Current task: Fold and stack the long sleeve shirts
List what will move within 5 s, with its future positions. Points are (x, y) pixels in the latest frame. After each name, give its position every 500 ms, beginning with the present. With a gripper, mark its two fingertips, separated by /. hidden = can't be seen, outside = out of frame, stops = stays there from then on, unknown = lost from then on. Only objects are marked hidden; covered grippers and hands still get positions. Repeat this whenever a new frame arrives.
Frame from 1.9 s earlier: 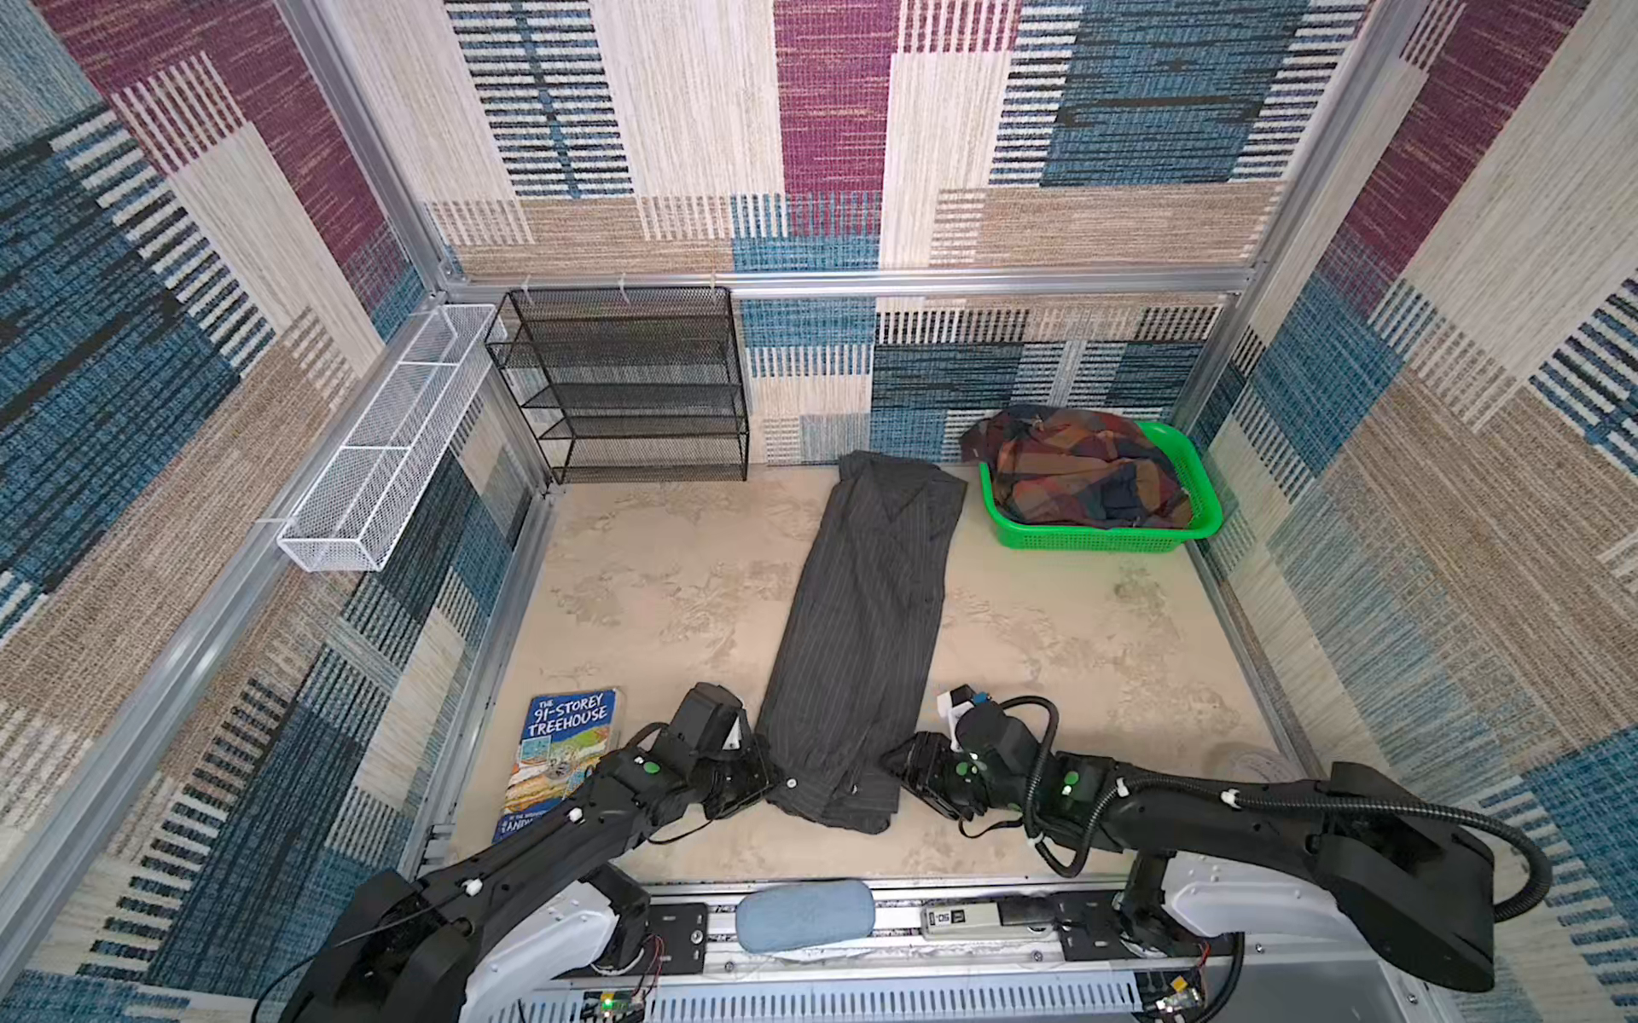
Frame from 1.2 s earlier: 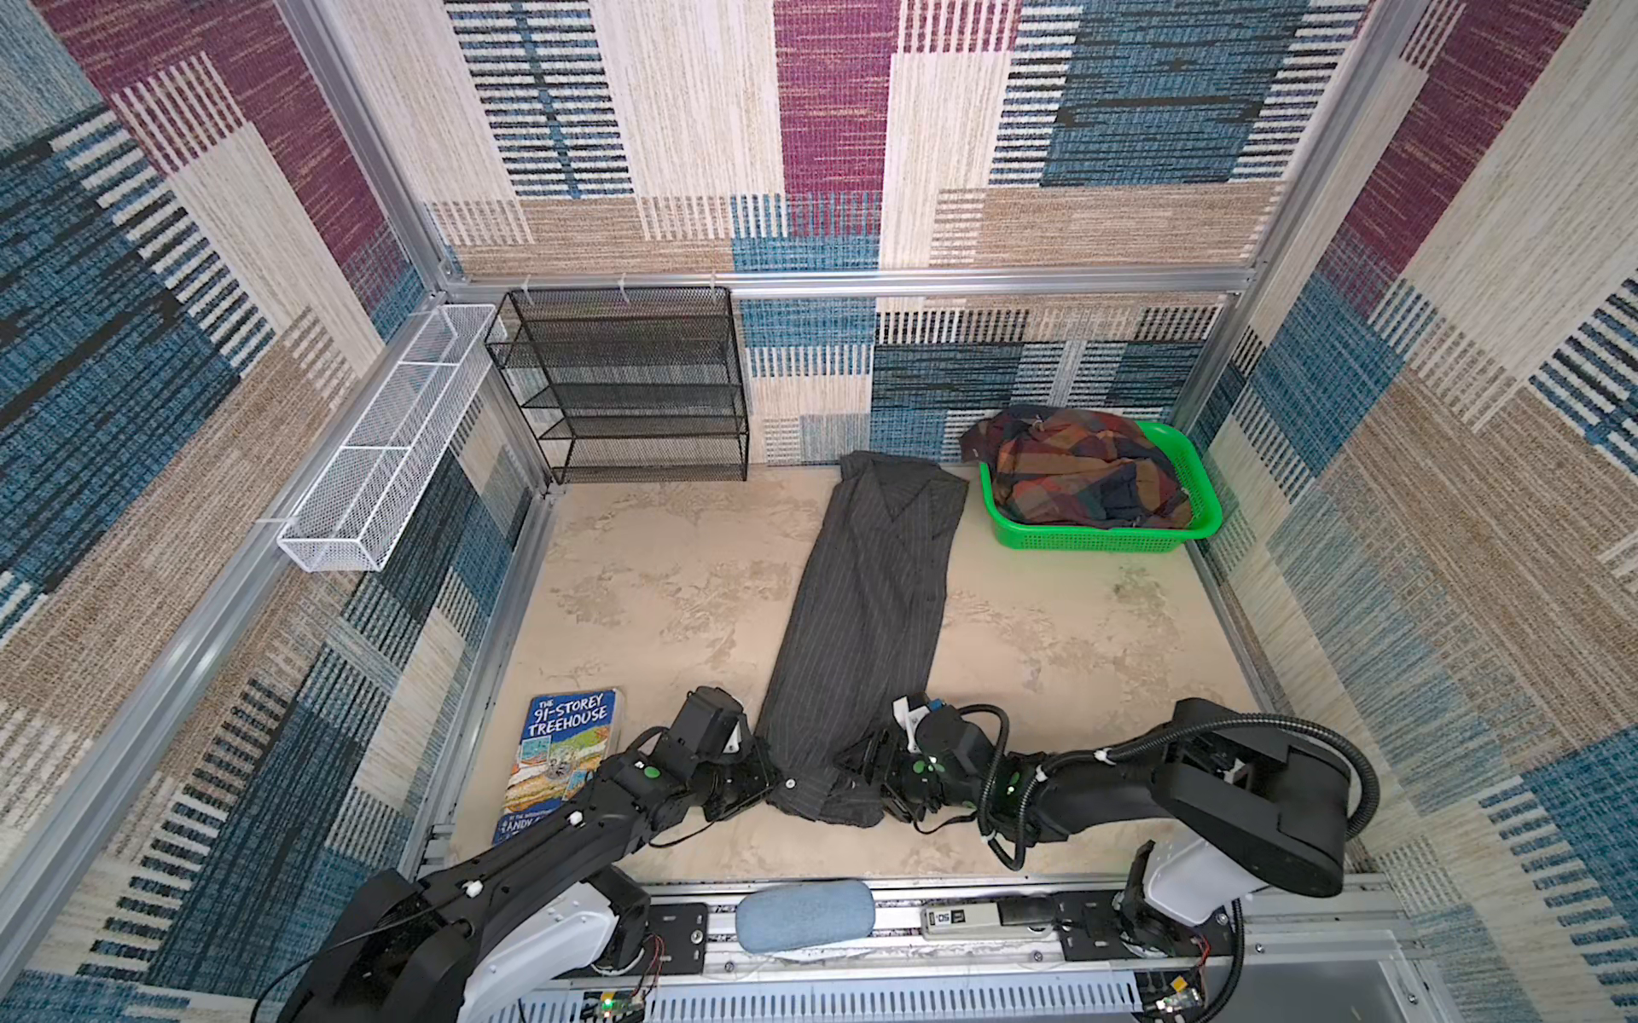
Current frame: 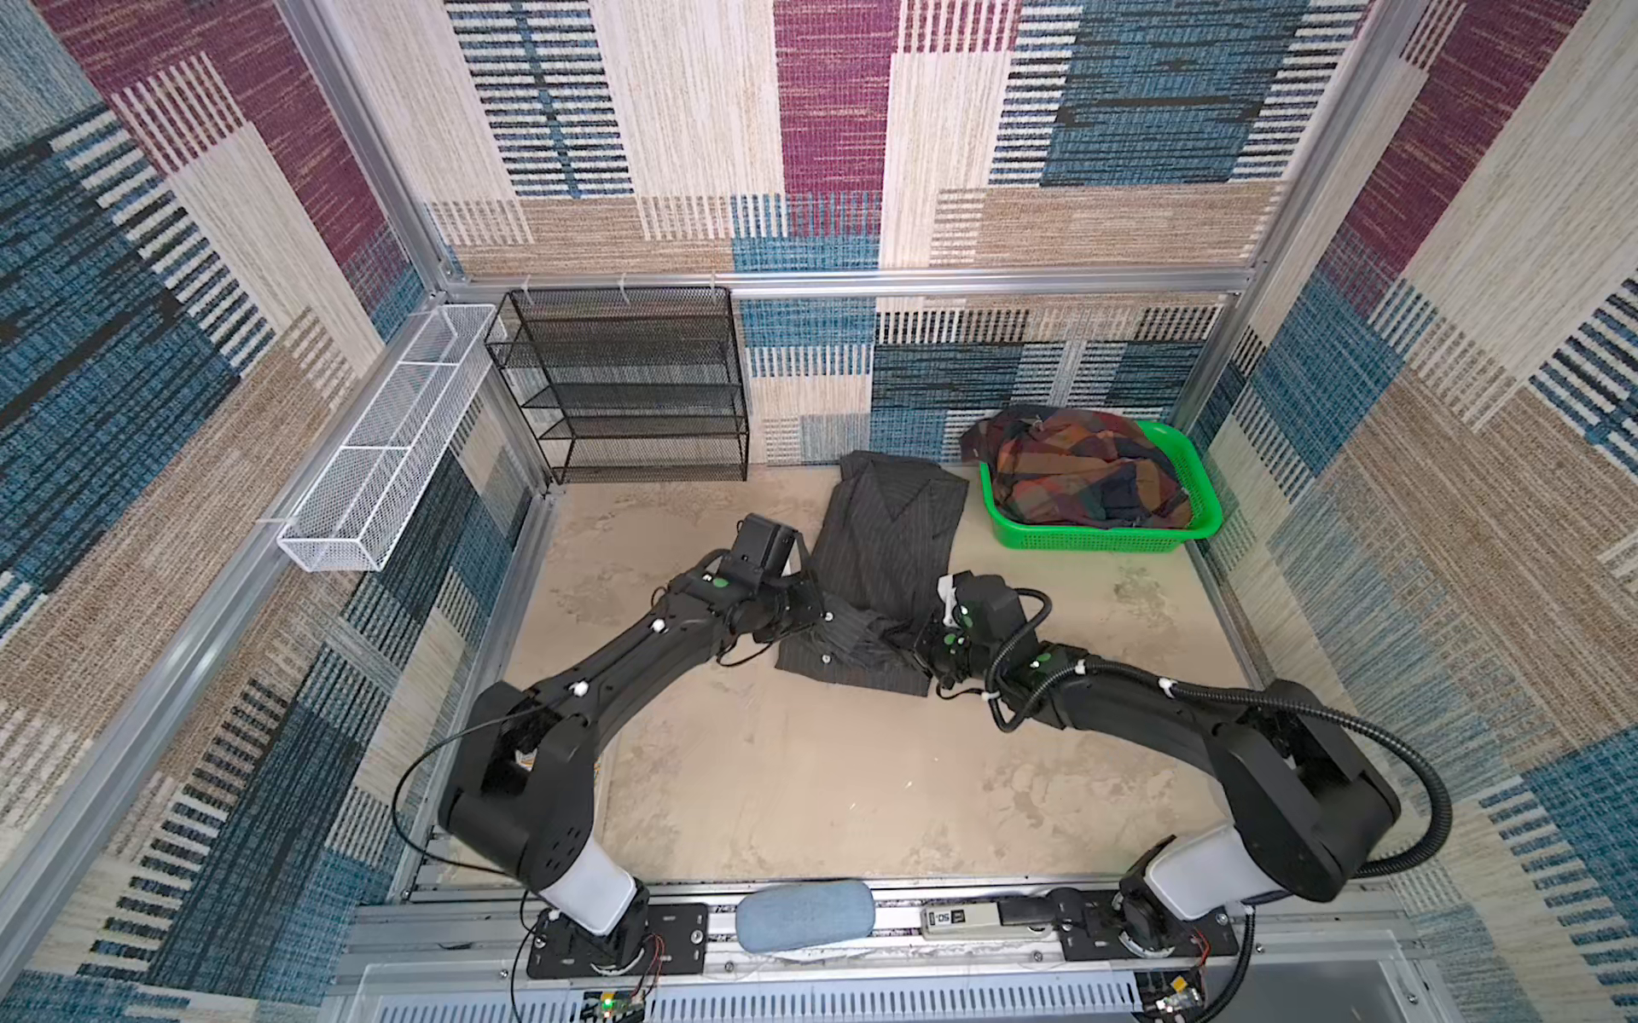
dark grey striped shirt: (875, 575) (875, 573) (875, 573) (875, 573) (875, 573) (861, 607) (837, 660) stops
left gripper: (827, 609)/(822, 619) (839, 565)/(834, 575) (852, 478)/(845, 501) (862, 563)/(846, 586) (873, 619)/(853, 640) (817, 614)/(804, 628) (768, 584)/(746, 606) (722, 623)/(694, 654) (692, 652)/(663, 693) (700, 654)/(673, 694) (713, 648)/(697, 668)
right gripper: (911, 639)/(916, 650) (909, 598)/(914, 609) (904, 573)/(914, 586) (899, 552)/(909, 566) (902, 550)/(912, 562) (890, 592)/(898, 604) (863, 636)/(873, 650) (823, 626)/(834, 646) (796, 625)/(807, 645) stops

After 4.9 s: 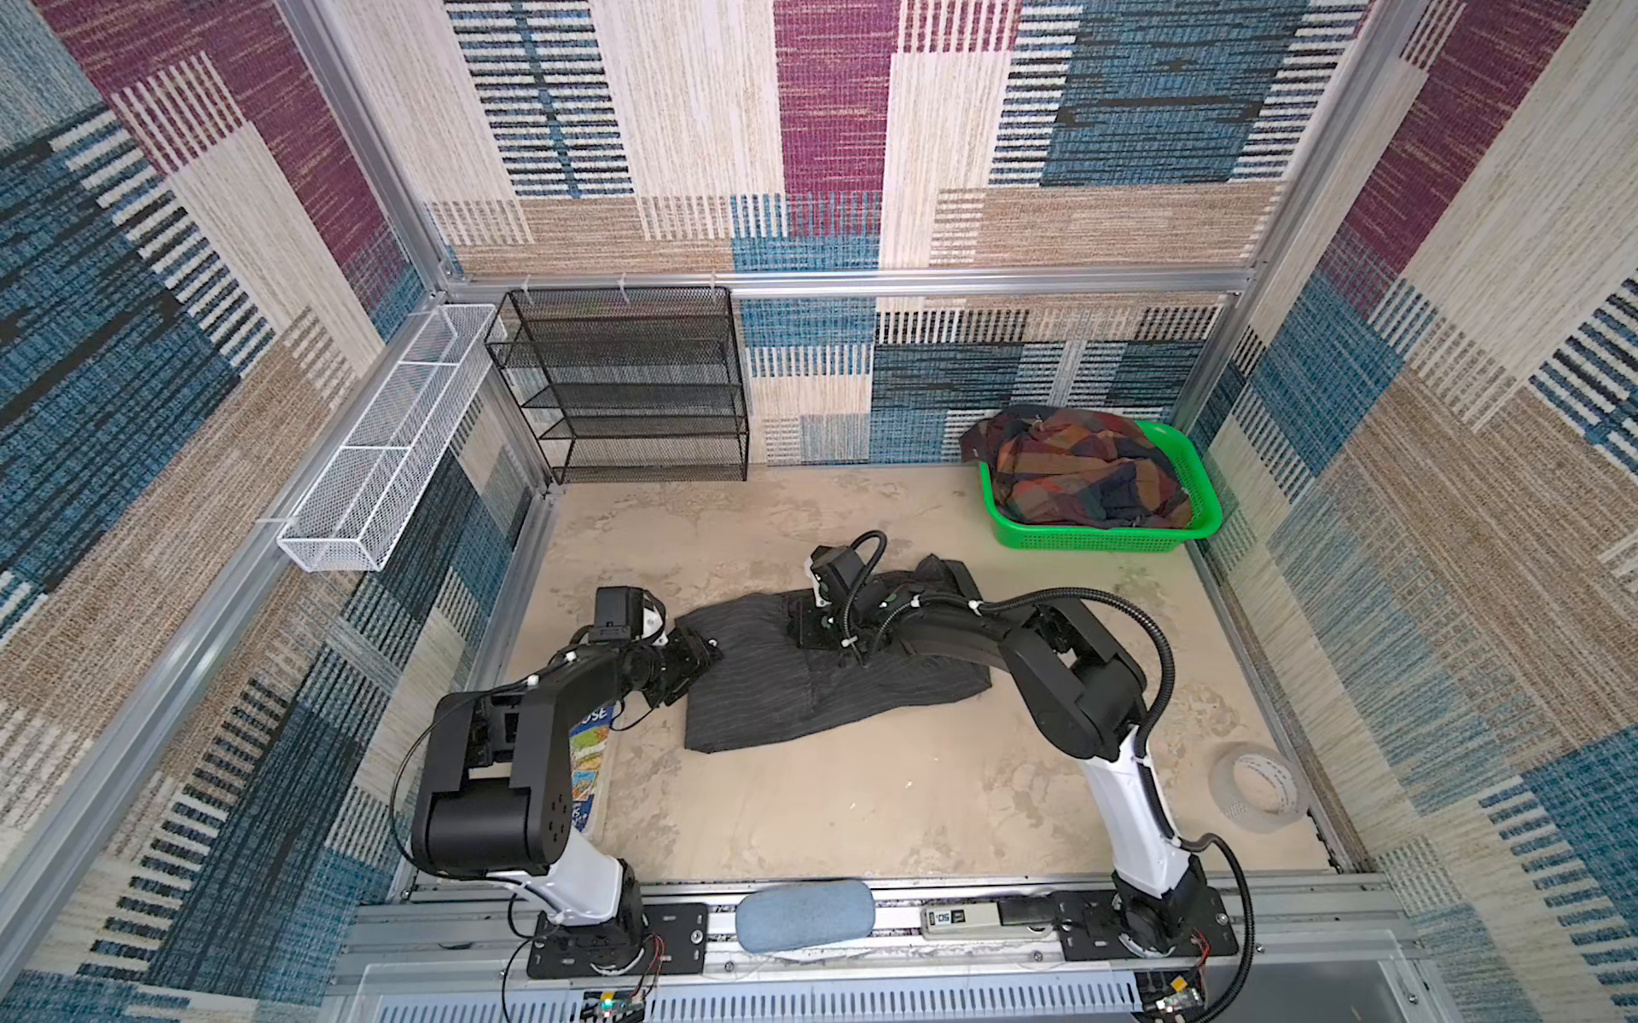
dark grey striped shirt: (827, 660) (816, 662) (793, 655) (805, 657) (813, 656) (810, 654) (827, 652) (863, 657) (852, 653) (768, 634) (793, 634)
left gripper: (717, 650)/(699, 673) (699, 639)/(691, 650) (688, 619)/(681, 629) (742, 596)/(734, 607) (782, 576)/(774, 586) (799, 571)/(789, 579) (834, 568)/(824, 575) (866, 568)/(856, 575) (848, 567)/(838, 574) (788, 550)/(778, 558) (860, 588)/(850, 596)
right gripper: (793, 627)/(804, 644) (804, 624)/(814, 642) (837, 637)/(847, 655) (798, 653)/(811, 671) (802, 656)/(815, 675) (843, 660)/(856, 680) (896, 655)/(909, 675) (938, 661)/(949, 680) (939, 657)/(952, 678) (898, 650)/(914, 678) (909, 657)/(924, 688)

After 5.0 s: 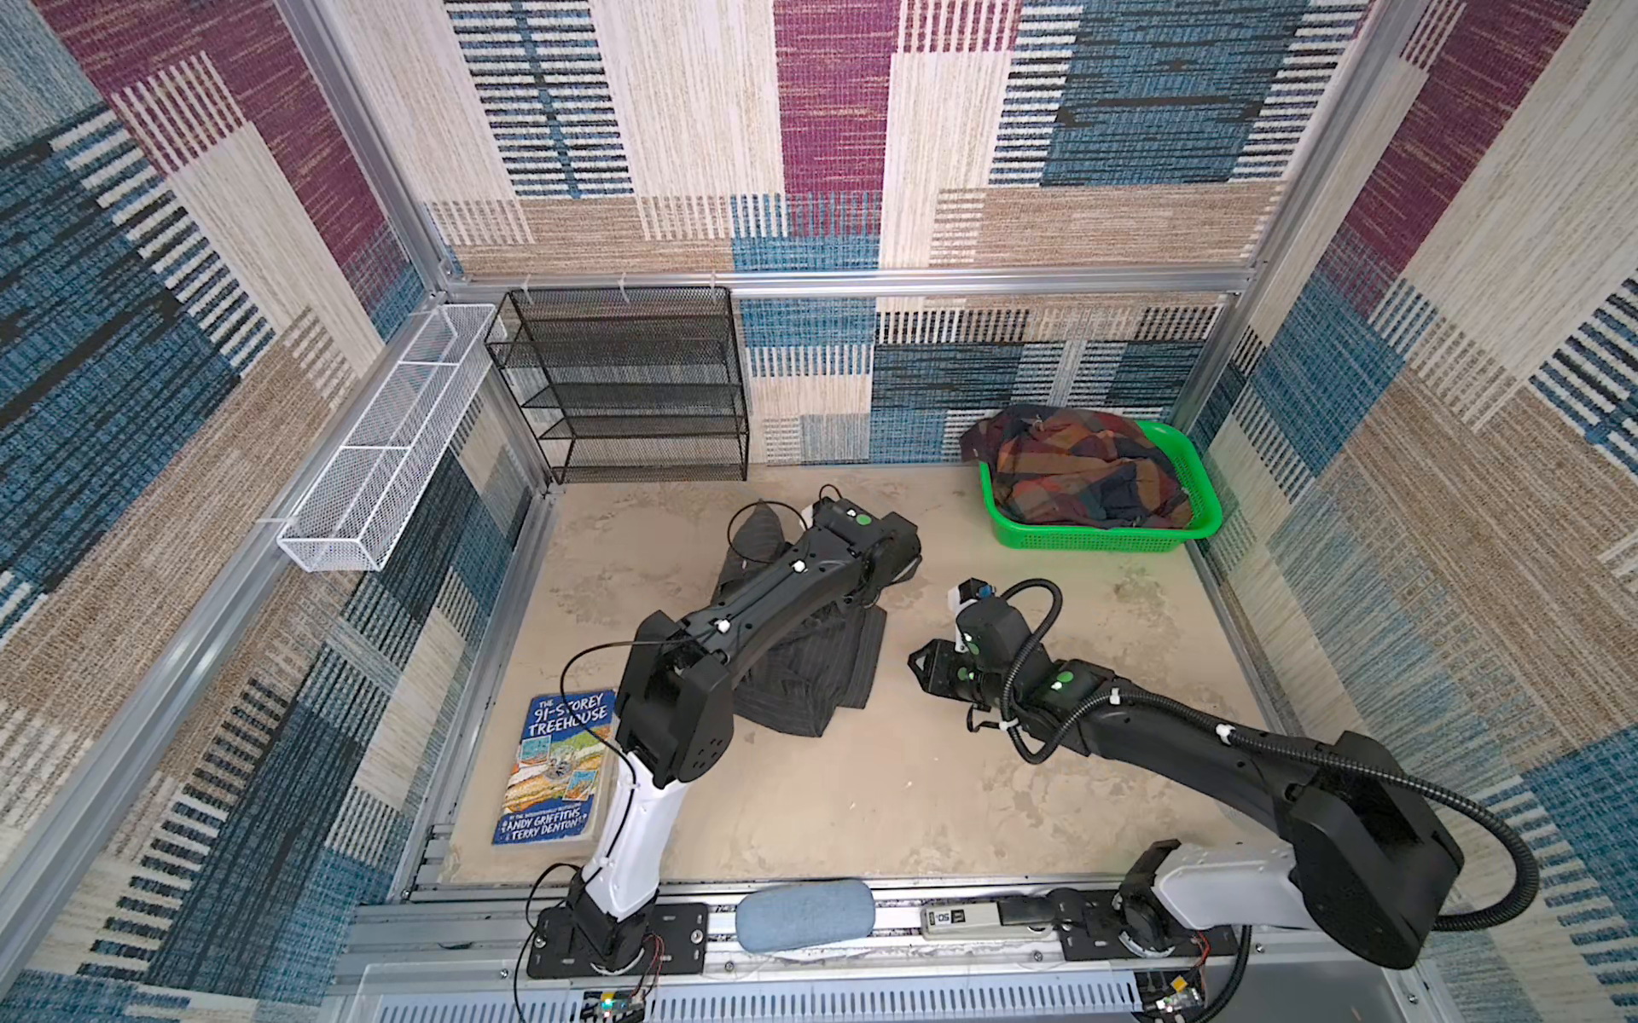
dark grey striped shirt: (793, 634) (799, 644) (796, 650) (796, 650) (808, 660) (832, 682) (824, 675) (834, 660) (834, 660) (833, 658) (826, 648)
left gripper: (860, 588)/(850, 596) (898, 634)/(888, 642) (842, 593)/(824, 609) (778, 581)/(755, 596) (793, 621)/(776, 639) (803, 643)/(786, 659) (804, 613)/(781, 632) (778, 650)/(758, 670) (784, 593)/(759, 613) (795, 612)/(775, 629) (789, 614)/(773, 630)
right gripper: (909, 657)/(924, 688) (929, 655)/(942, 685) (886, 629)/(898, 657) (832, 583)/(845, 606) (856, 592)/(867, 614) (857, 589)/(870, 615) (853, 668)/(863, 687) (880, 593)/(893, 616) (891, 654)/(909, 678) (874, 667)/(902, 692) (849, 644)/(874, 664)

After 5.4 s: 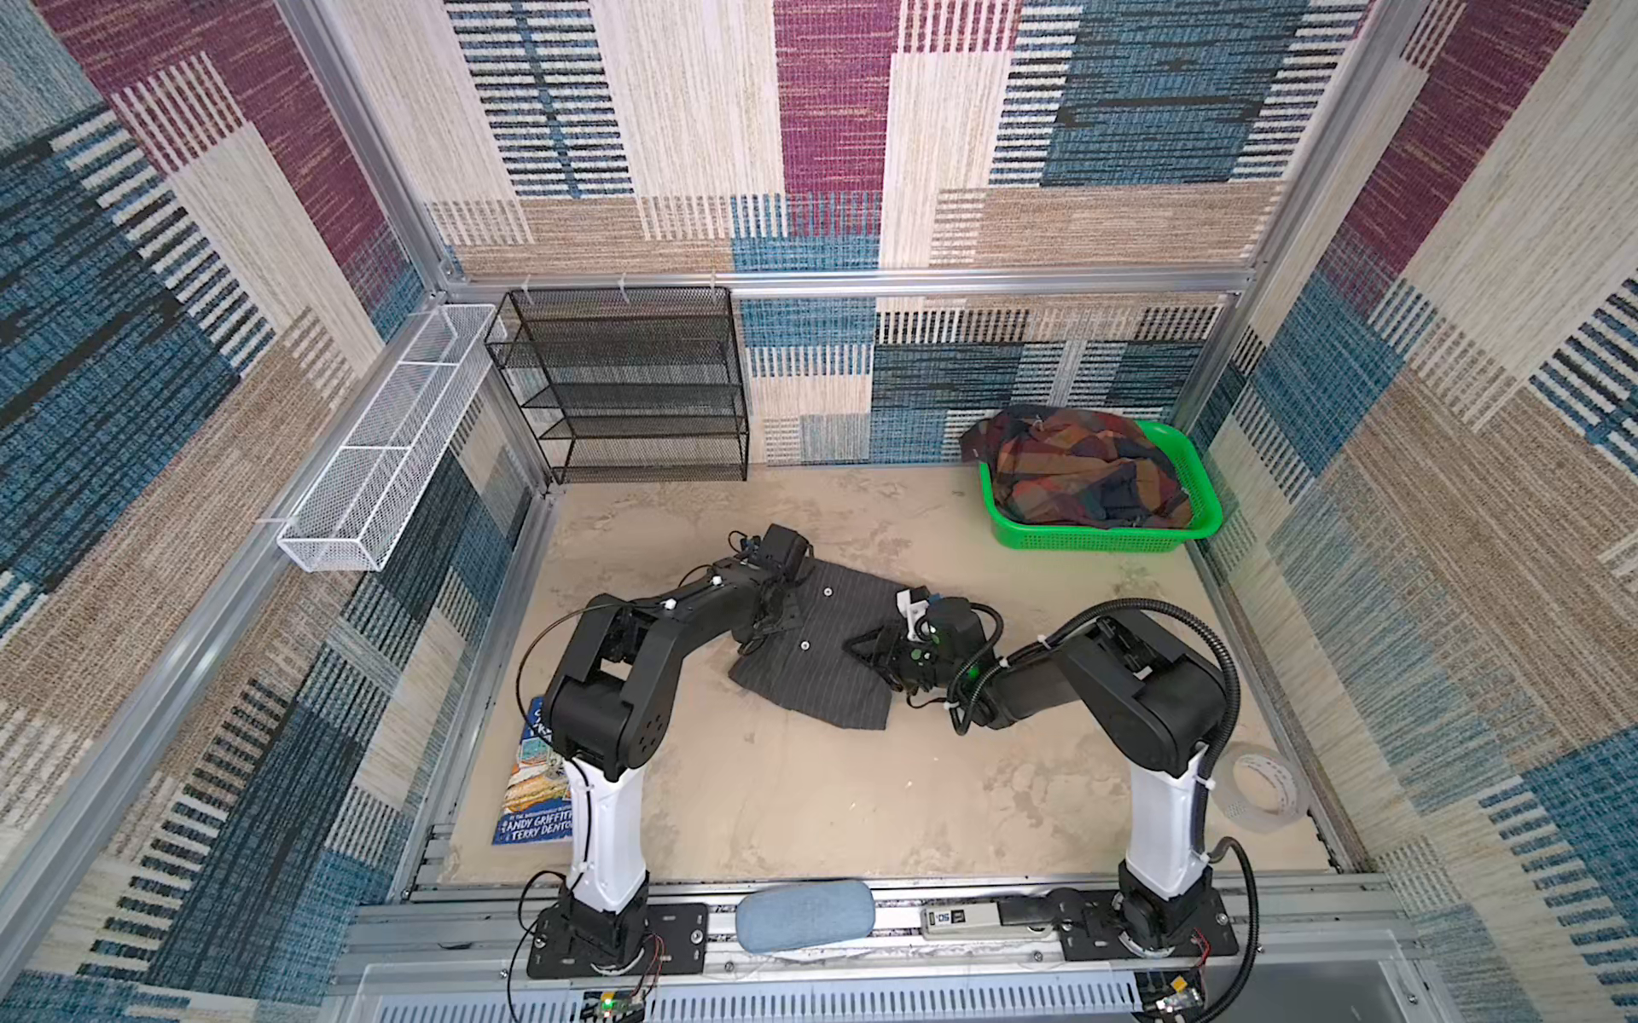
dark grey striped shirt: (824, 642) (850, 622) (944, 629) (997, 651) (1004, 642) (1020, 639) (960, 638) (896, 637) (896, 637) (891, 637) (868, 637)
left gripper: (781, 616)/(765, 632) (764, 585)/(742, 601) (750, 591)/(723, 607) (743, 615)/(715, 632) (752, 617)/(724, 635) (759, 633)/(731, 651) (738, 641)/(710, 660) (714, 639)/(686, 660) (827, 621)/(808, 644) (851, 625)/(835, 640) (831, 616)/(815, 631)
right gripper: (845, 644)/(870, 662) (870, 615)/(887, 631) (943, 607)/(955, 616) (962, 624)/(973, 629) (985, 613)/(996, 618) (968, 627)/(981, 632) (871, 630)/(884, 648) (781, 611)/(793, 647) (954, 580)/(954, 615) (977, 581)/(973, 616) (946, 582)/(947, 615)

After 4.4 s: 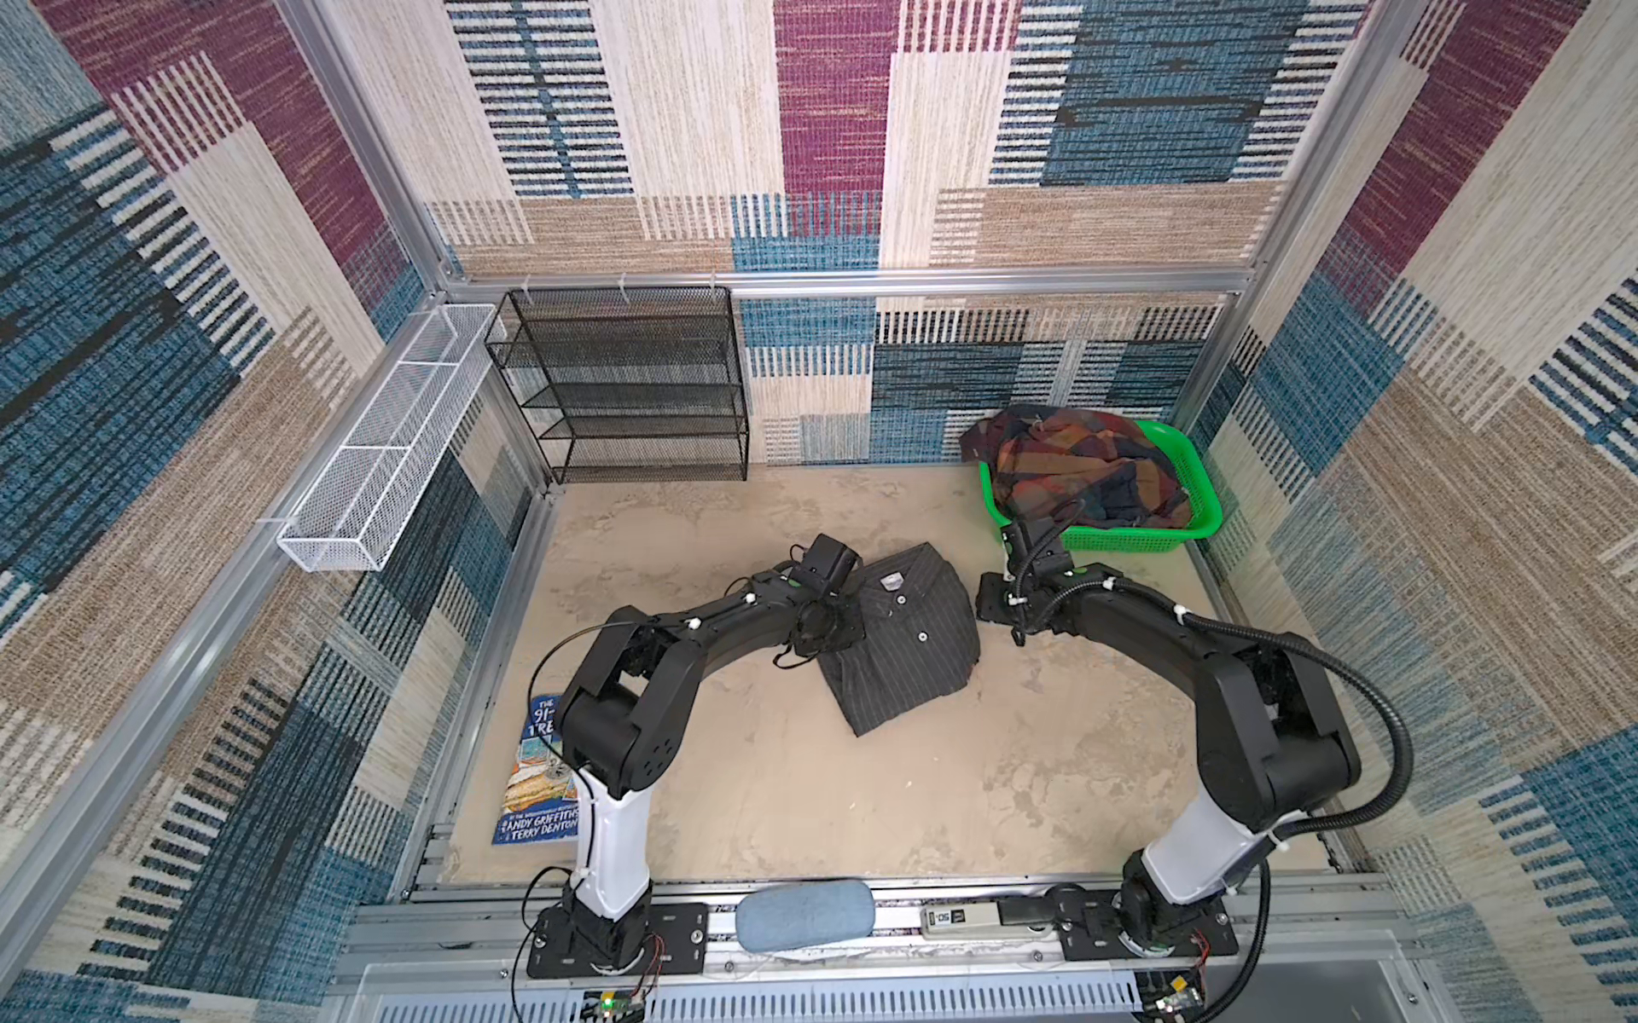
dark grey striped shirt: (896, 637) (873, 637) (850, 637) (832, 637) (826, 629) (826, 627) (787, 611) (733, 591) (680, 573) (658, 576) (655, 578)
left gripper: (855, 627)/(839, 642) (835, 617)/(819, 633) (815, 608)/(799, 624) (799, 601)/(783, 616) (788, 601)/(773, 616) (827, 607)/(813, 618) (796, 600)/(783, 610) (741, 584)/(728, 595) (690, 562)/(677, 572) (703, 533)/(686, 555) (656, 605)/(630, 616)
right gripper: (983, 581)/(978, 616) (952, 581)/(952, 615) (921, 582)/(926, 615) (889, 598)/(902, 625) (885, 622)/(898, 643) (928, 595)/(943, 628) (955, 592)/(970, 628) (970, 596)/(985, 632) (976, 594)/(989, 630) (1002, 573)/(1003, 619) (1051, 594)/(1034, 645)

